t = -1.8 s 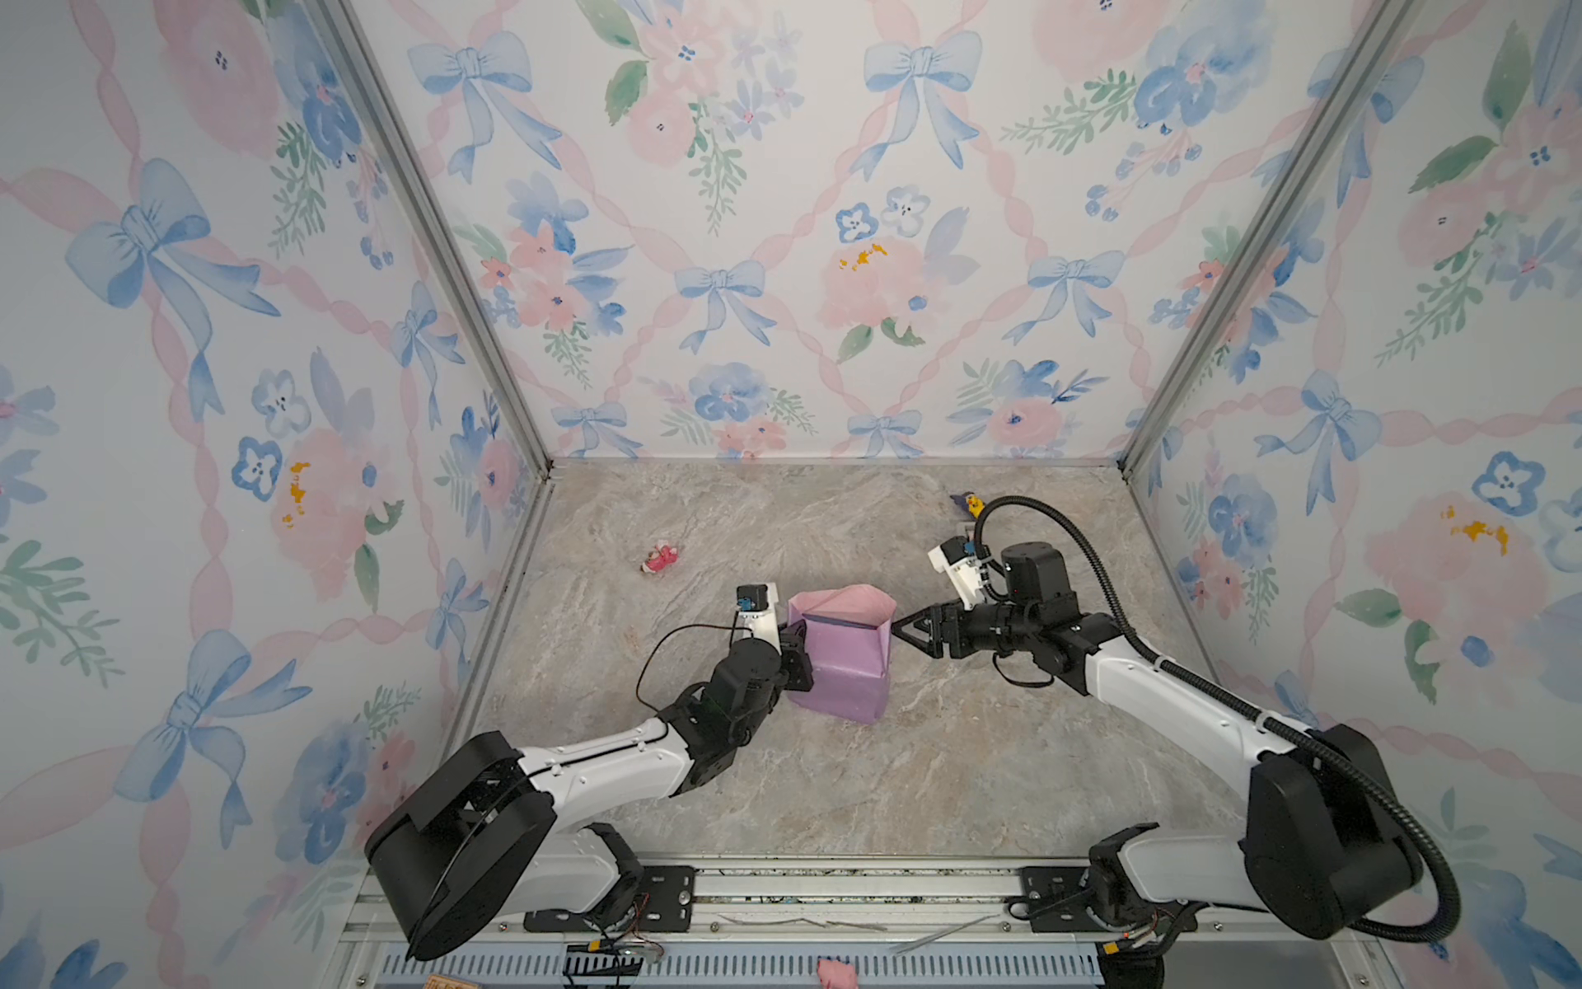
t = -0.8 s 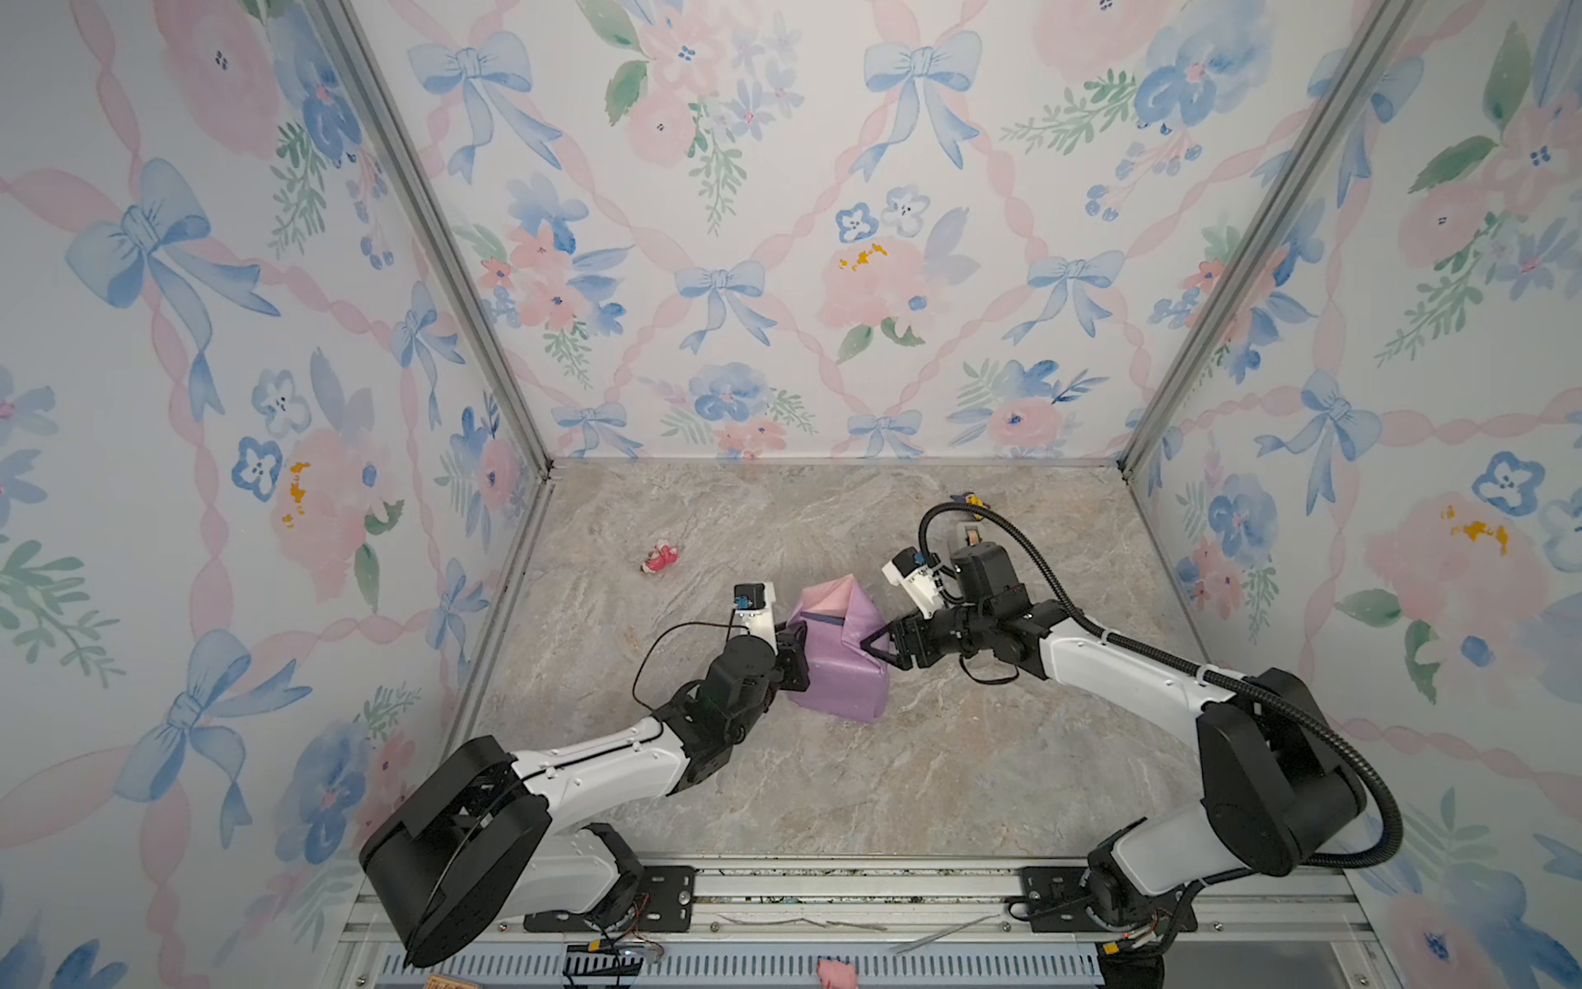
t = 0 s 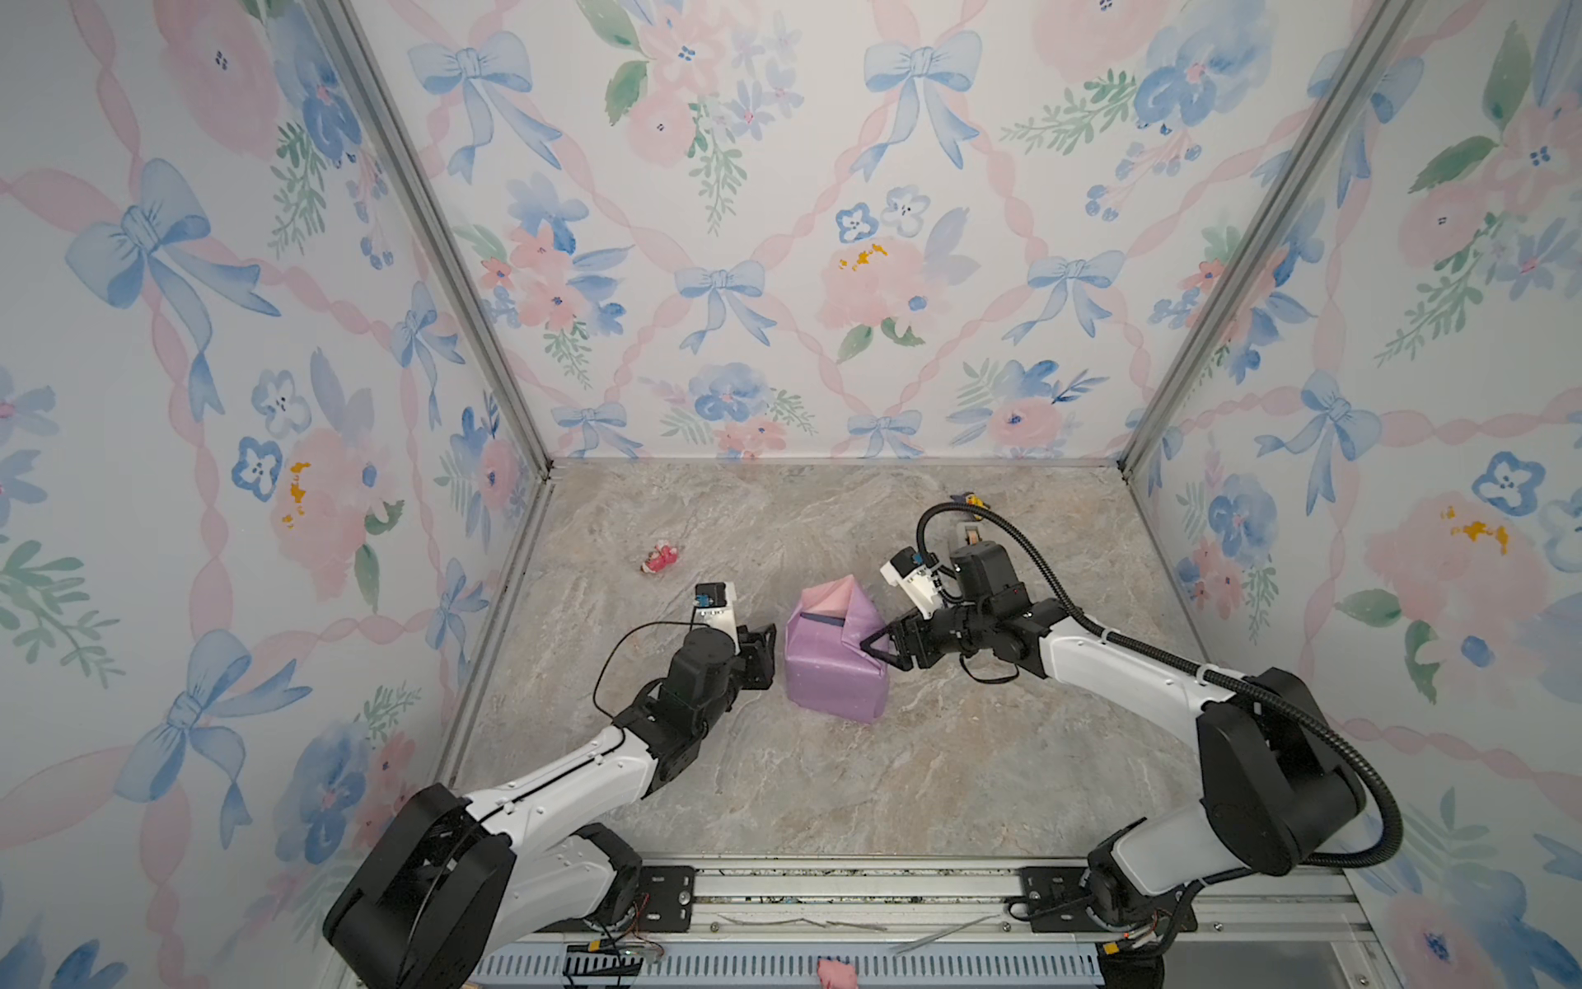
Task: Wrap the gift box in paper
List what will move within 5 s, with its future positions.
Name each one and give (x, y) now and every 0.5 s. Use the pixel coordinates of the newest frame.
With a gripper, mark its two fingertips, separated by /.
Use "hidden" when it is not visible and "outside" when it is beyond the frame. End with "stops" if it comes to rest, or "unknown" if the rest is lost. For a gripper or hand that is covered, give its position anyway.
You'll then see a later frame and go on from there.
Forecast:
robot's left gripper: (748, 628)/(774, 627) (773, 622)/(796, 624) (787, 613)/(807, 617) (807, 619)/(821, 624) (807, 620)/(820, 624) (806, 619)/(818, 623) (800, 614)/(821, 626) (819, 610)/(835, 633) stops
robot's right gripper: (863, 649)/(882, 635) (864, 647)/(882, 633) (863, 648)/(882, 634) (861, 646)/(879, 630) (849, 634)/(862, 620) (838, 619)/(846, 612) (838, 619)/(839, 617) (841, 635)/(841, 634) (844, 644)/(846, 629) (869, 639)/(873, 622) (927, 621)/(934, 605)

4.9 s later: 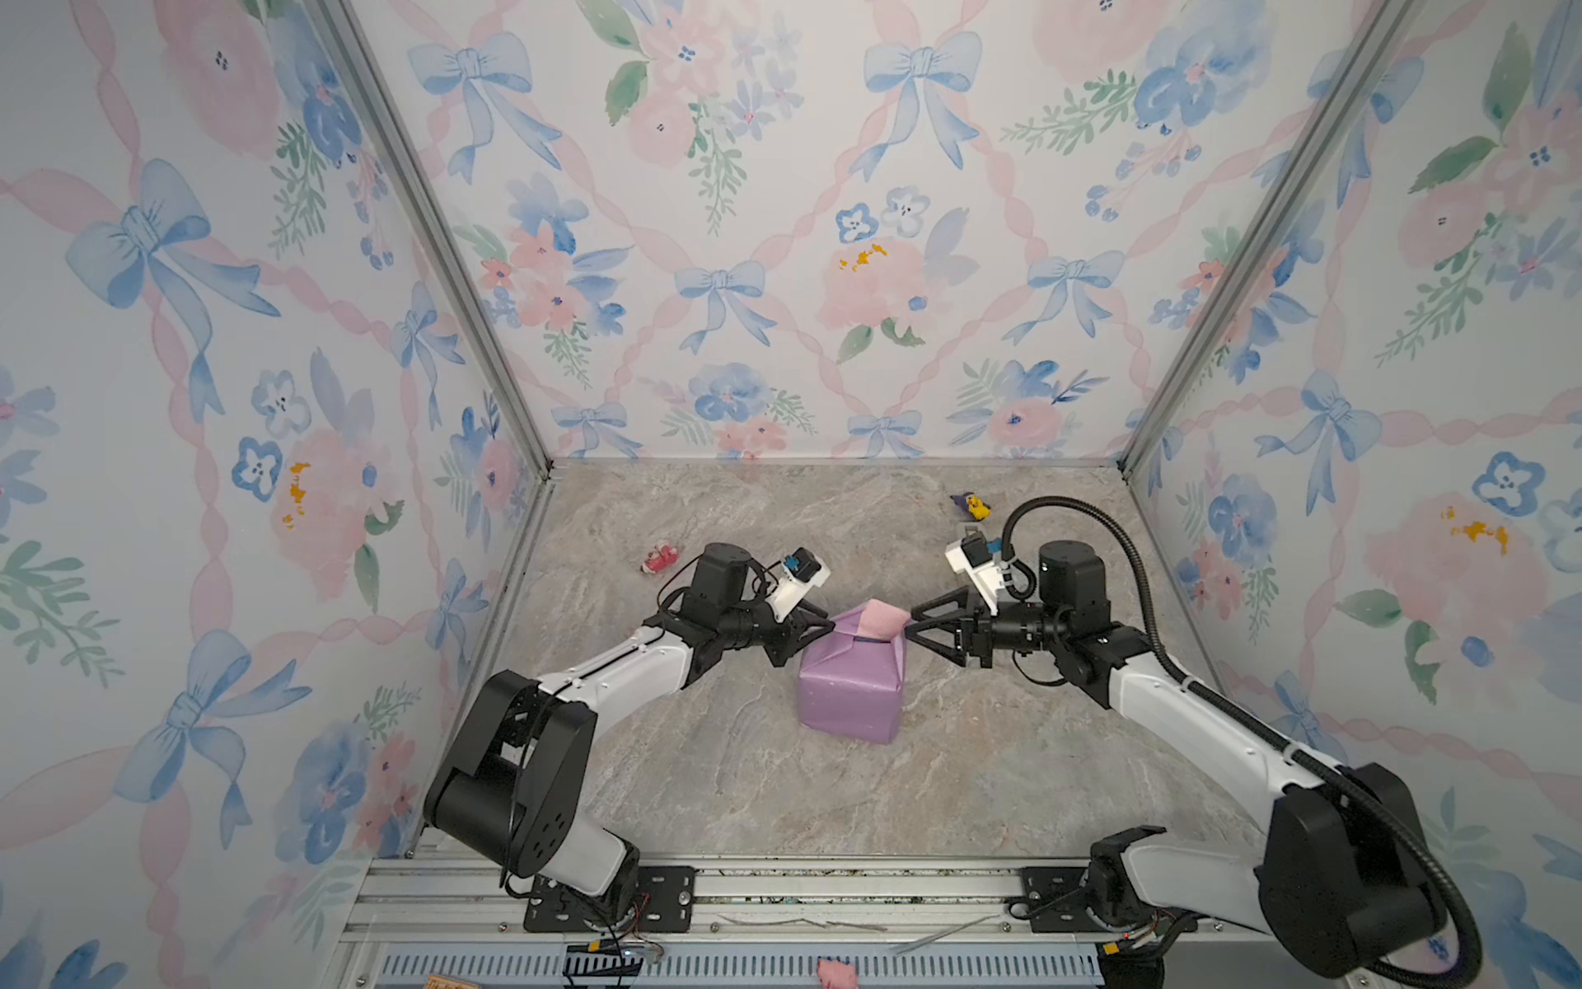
robot's right gripper: (907, 630)/(912, 613) (920, 646)/(935, 636) (882, 647)/(896, 635) (874, 646)/(879, 637) (872, 639)/(874, 633) (864, 630)/(865, 627) (854, 638)/(854, 638) (856, 641)/(856, 641) (869, 637)/(870, 619) (916, 645)/(934, 638) (928, 622)/(949, 626)

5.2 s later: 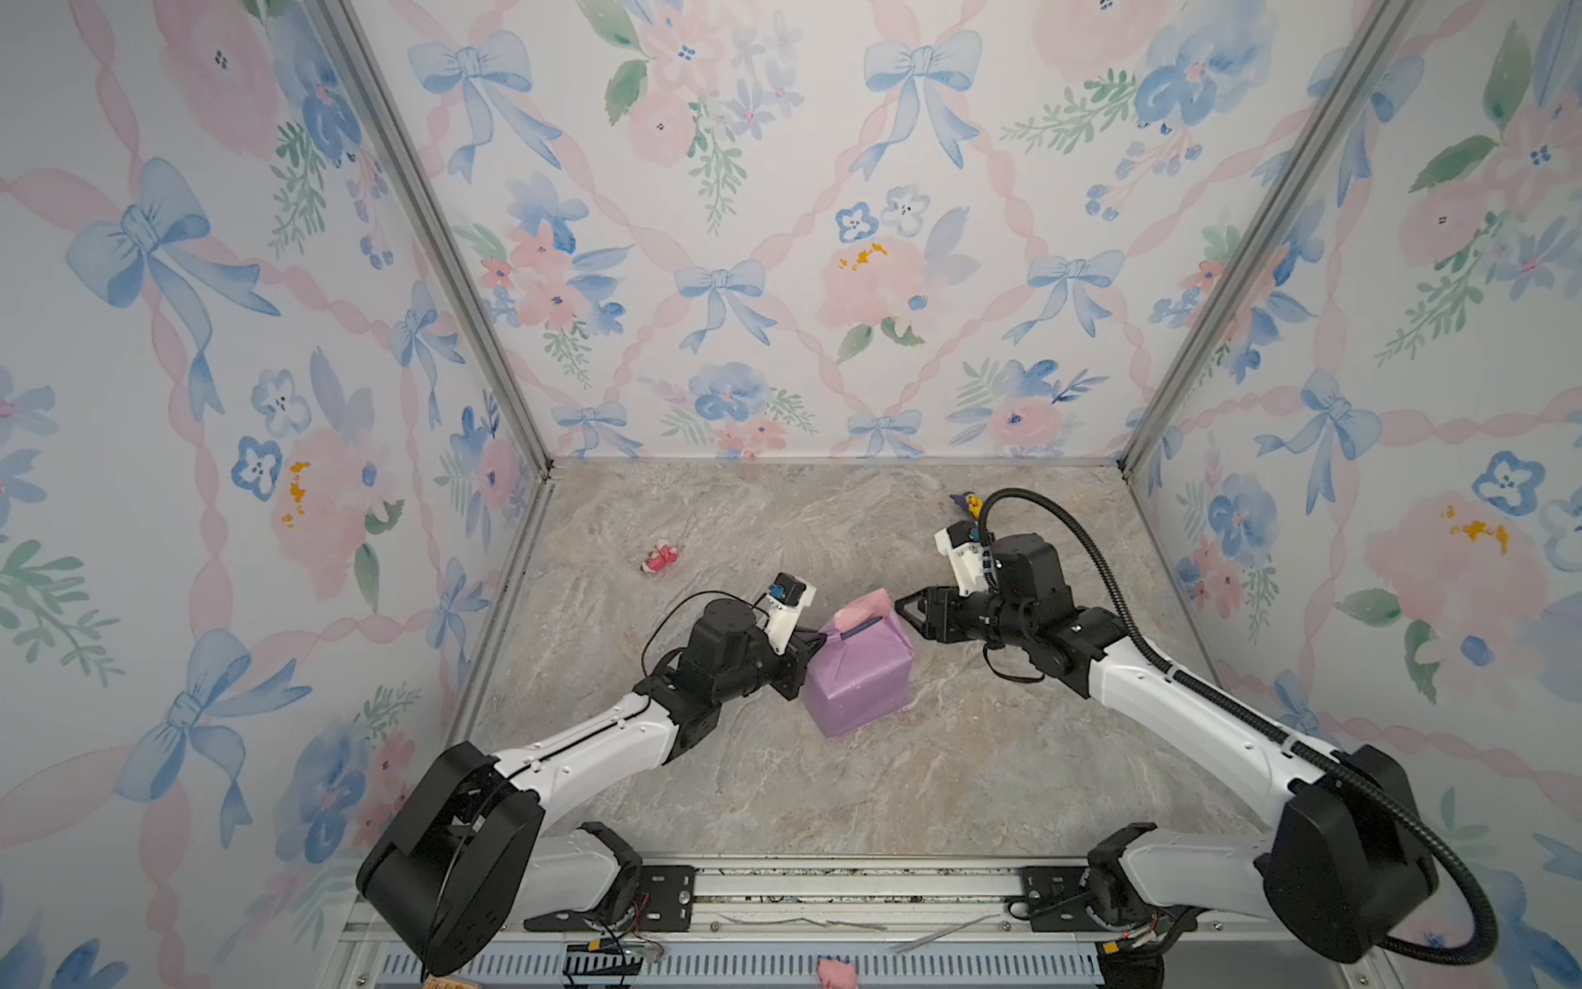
robot's left gripper: (822, 636)/(825, 639) (816, 626)/(831, 636) (833, 637)/(838, 643) (838, 639)/(840, 642) (849, 645)/(851, 650) (863, 658)/(863, 658) (866, 665)/(867, 666) (859, 647)/(862, 660) (824, 598)/(845, 631) (770, 611)/(802, 632) (800, 637)/(824, 658)
robot's right gripper: (896, 606)/(918, 605) (873, 643)/(893, 632) (868, 643)/(886, 628) (870, 644)/(884, 627) (872, 646)/(885, 629) (884, 649)/(899, 635) (905, 634)/(924, 632) (891, 620)/(912, 616) (882, 652)/(903, 641) stops

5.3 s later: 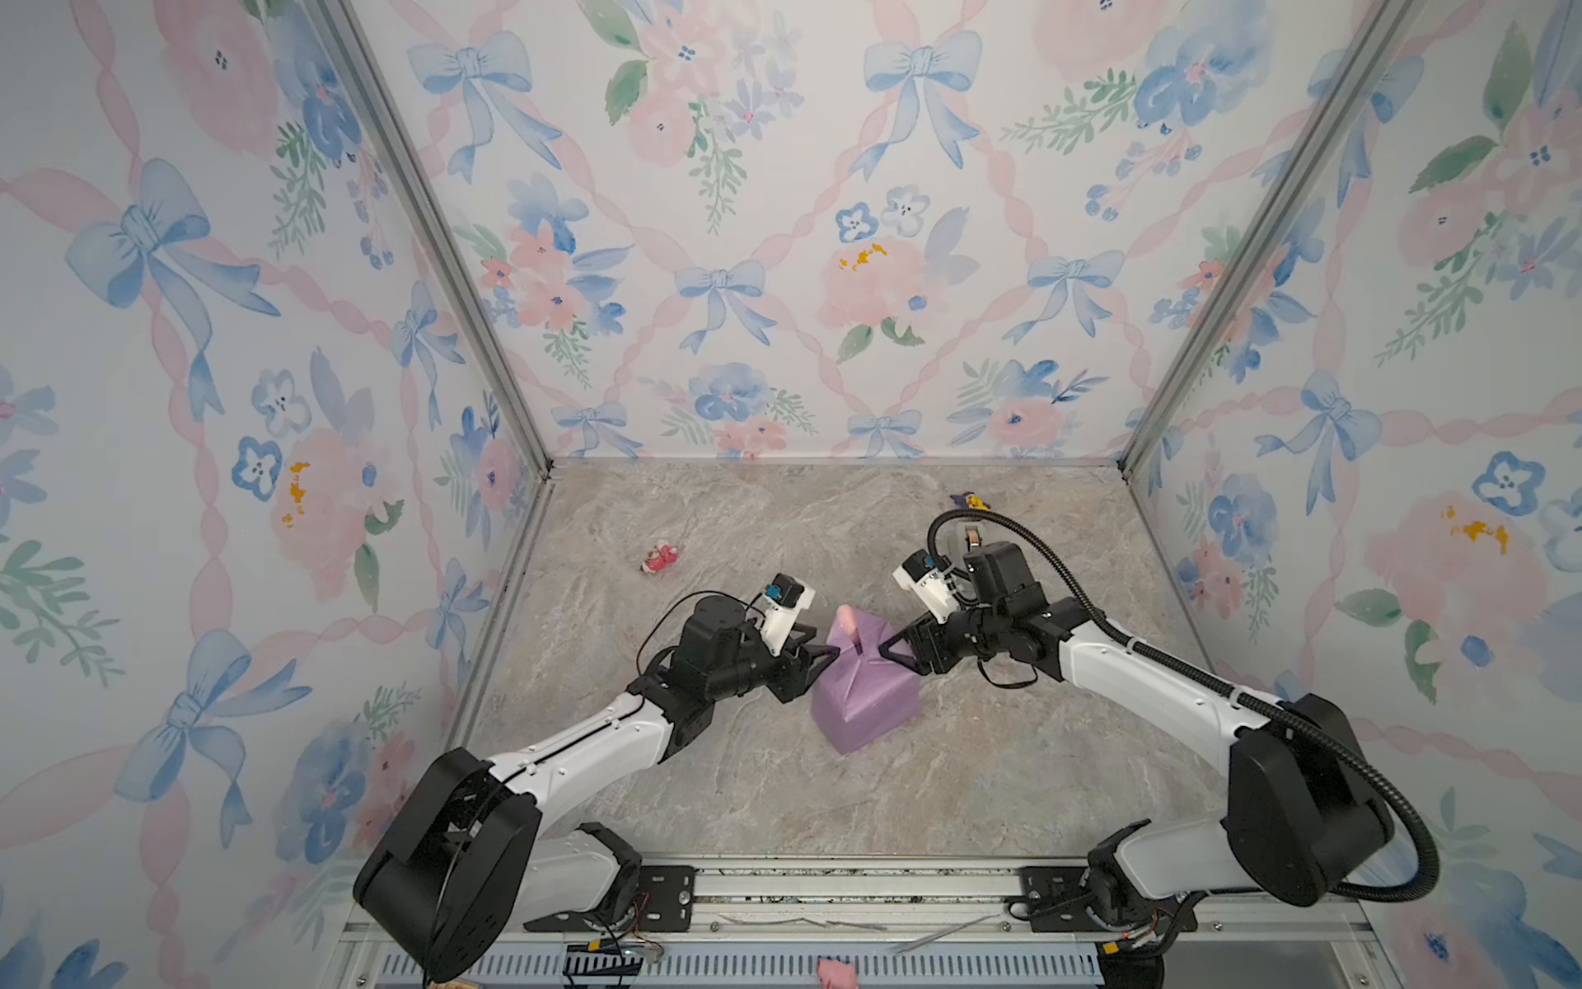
robot's left gripper: (817, 634)/(838, 653) (843, 652)/(844, 653) (846, 640)/(852, 651) (859, 637)/(866, 652) (863, 631)/(870, 644) (870, 642)/(870, 642) (855, 632)/(856, 633) (852, 628)/(852, 628) (866, 637)/(870, 643) (867, 638)/(870, 642) (874, 641)/(886, 658)
robot's right gripper: (881, 652)/(899, 638) (880, 654)/(898, 639) (878, 656)/(895, 640) (878, 656)/(894, 640) (877, 659)/(892, 643) (904, 660)/(923, 646) (908, 678)/(927, 689) (877, 654)/(883, 660) (874, 647)/(886, 658) (887, 617)/(905, 638) (879, 620)/(899, 644)

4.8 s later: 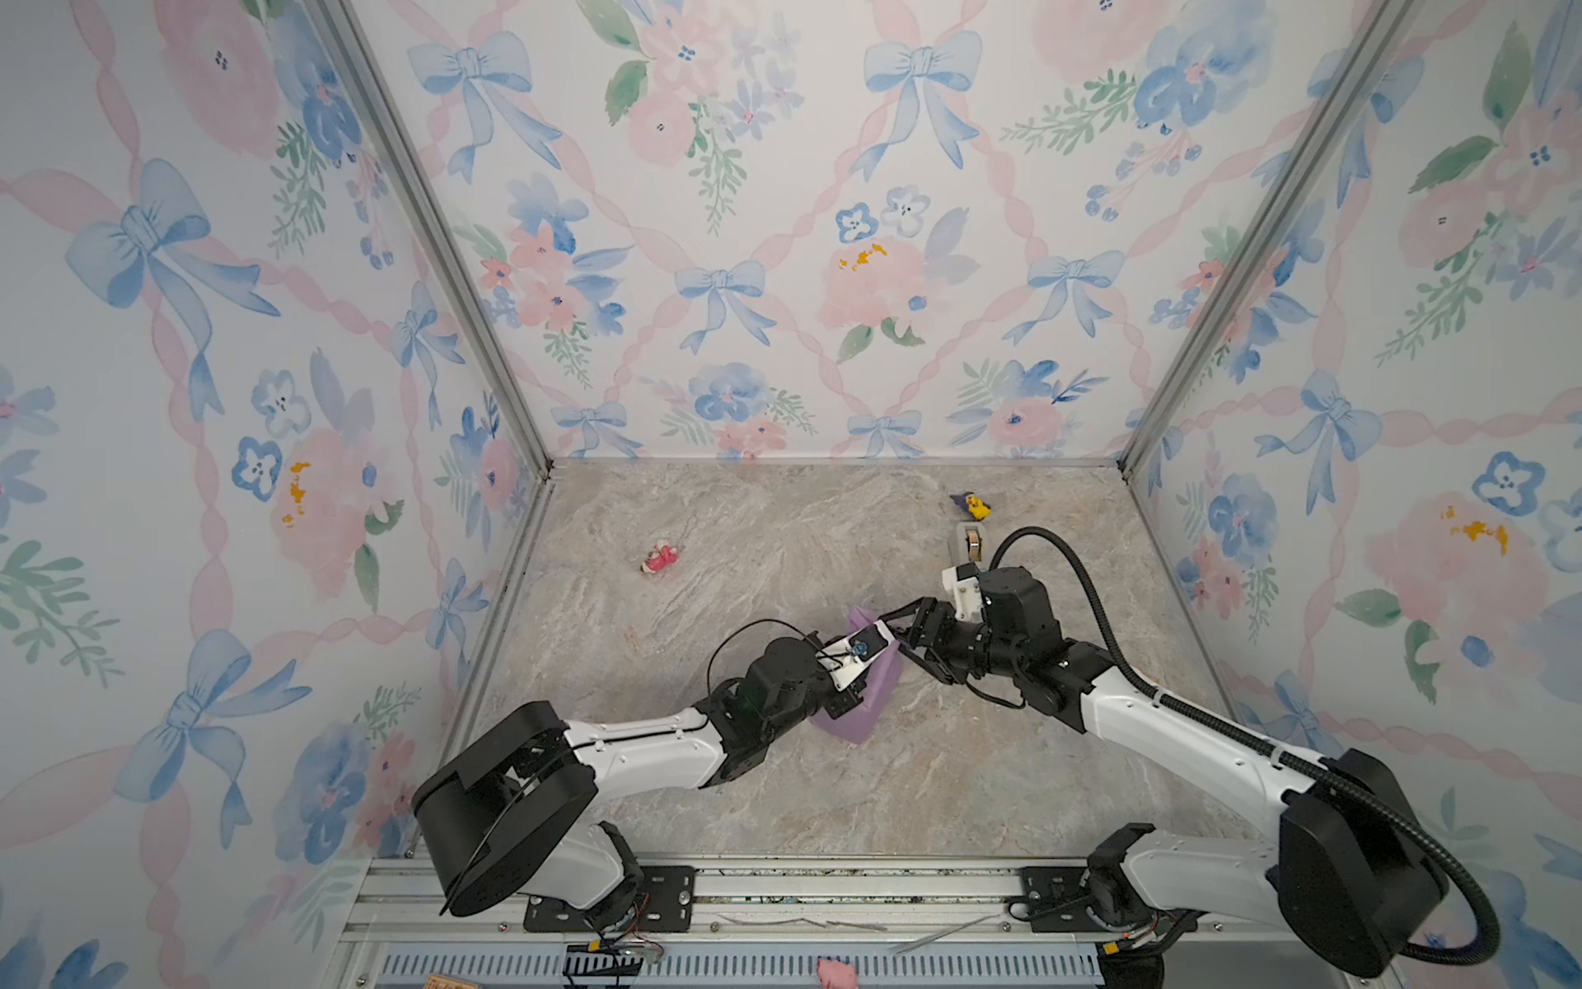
robot's left gripper: (871, 639)/(879, 650) (875, 645)/(891, 668) (875, 647)/(891, 671) (877, 646)/(893, 670) (878, 646)/(893, 670) (881, 644)/(897, 669) (858, 631)/(890, 672) (812, 636)/(849, 650) (822, 663)/(852, 670) stops
robot's right gripper: (880, 620)/(900, 643) (877, 627)/(898, 650) (874, 635)/(898, 655) (868, 640)/(896, 660) (865, 651)/(896, 668) (869, 660)/(902, 673) (875, 664)/(892, 670) (870, 663)/(883, 668) stops

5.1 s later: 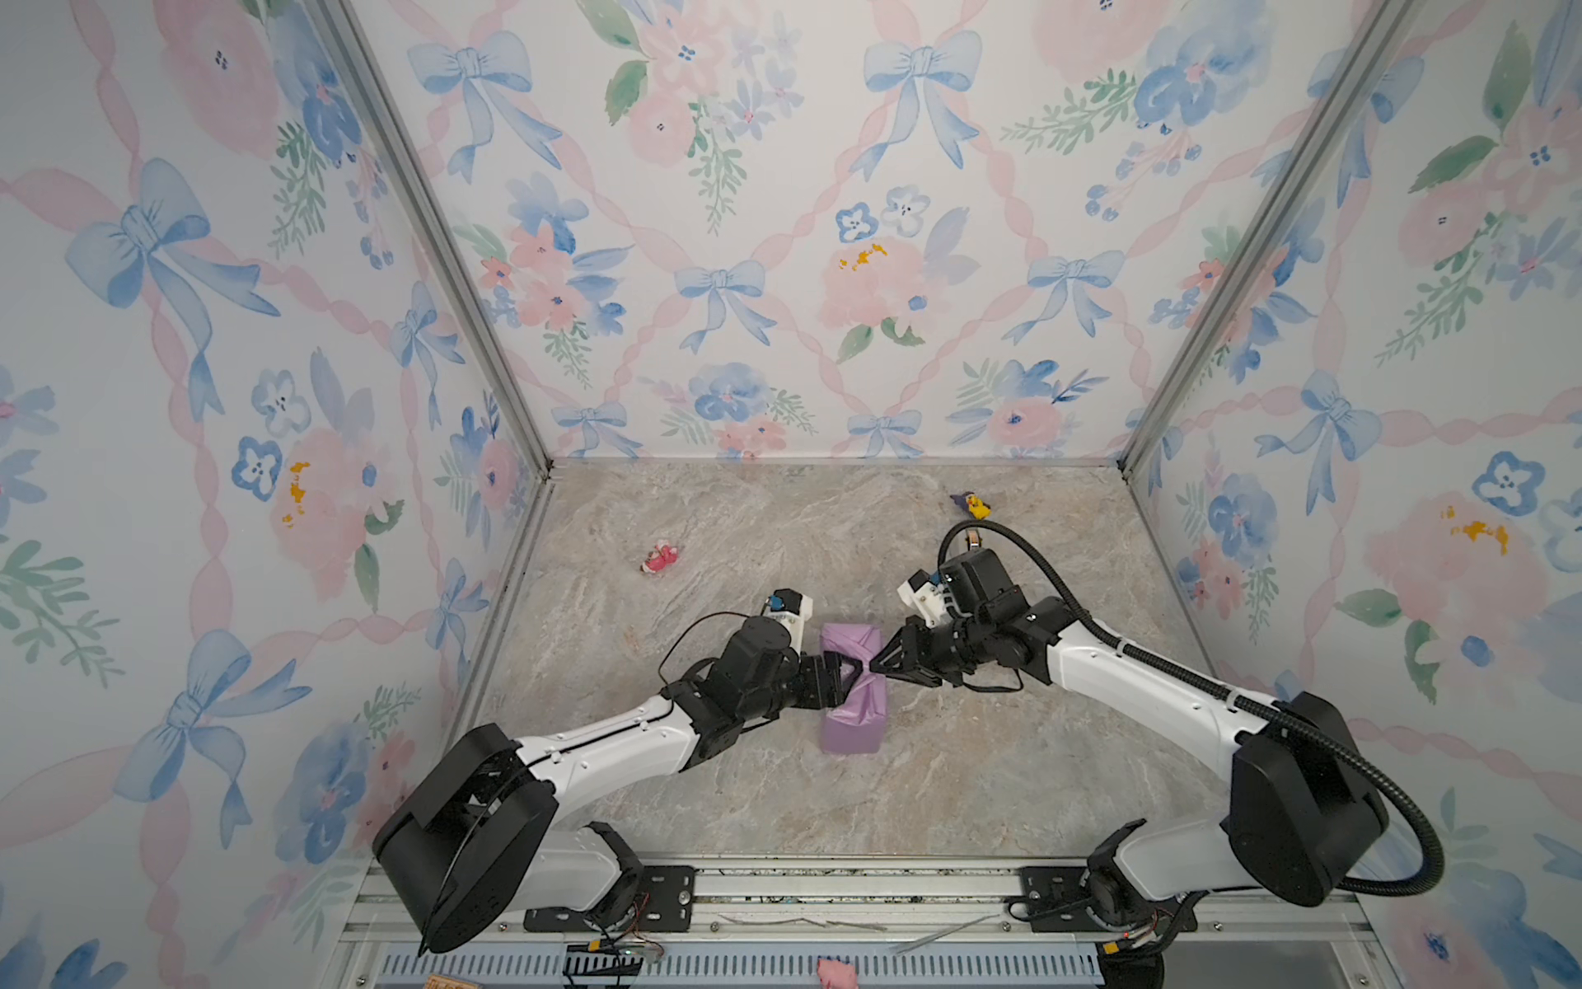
robot's right gripper: (872, 667)/(879, 671) (944, 612)/(958, 618) (984, 563)/(993, 568) (979, 552)/(987, 557) (976, 561)/(984, 566) (974, 560)/(979, 564) (968, 558)/(973, 562) (968, 560)/(969, 561) (978, 560)/(978, 560) (978, 590)/(978, 591) (984, 599)/(984, 599)

